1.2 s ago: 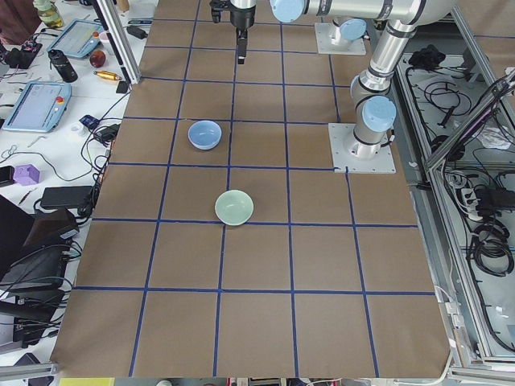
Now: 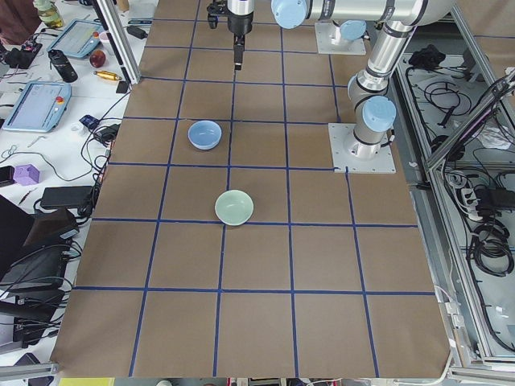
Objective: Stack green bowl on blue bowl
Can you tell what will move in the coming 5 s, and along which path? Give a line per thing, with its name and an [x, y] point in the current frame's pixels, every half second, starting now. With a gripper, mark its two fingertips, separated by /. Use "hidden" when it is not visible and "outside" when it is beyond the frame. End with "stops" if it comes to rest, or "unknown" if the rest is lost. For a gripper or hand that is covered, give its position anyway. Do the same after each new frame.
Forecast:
green bowl: [234, 207] [234, 207] [234, 207] [234, 207] [234, 207] [234, 207] [234, 207] [226, 190] [215, 164] [203, 138] [199, 125]
black robot gripper: [238, 70]/[238, 65] [236, 106]/[236, 101] [235, 148]/[235, 141] [233, 192]/[233, 185] [231, 220]/[232, 212] [228, 226]/[230, 218] [226, 232]/[228, 223] [218, 214]/[220, 206] [207, 185]/[209, 179] [196, 156]/[198, 152] [193, 141]/[195, 138]

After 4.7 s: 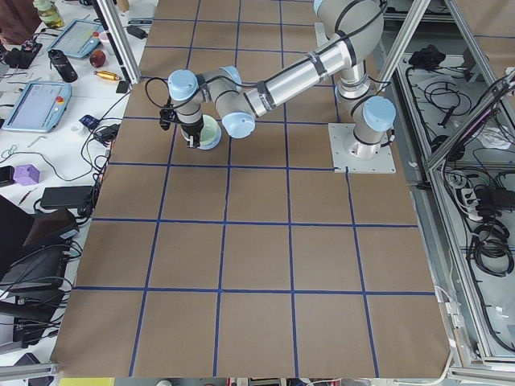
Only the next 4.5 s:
black robot gripper: [192, 147]/[195, 143] [193, 138]/[195, 135] [195, 142]/[197, 137] [197, 147]/[199, 141] [200, 136]/[202, 130] [203, 119]/[205, 114] [218, 89]/[219, 84] [226, 75]/[226, 71] [228, 71]/[229, 66] [230, 67]/[231, 62]

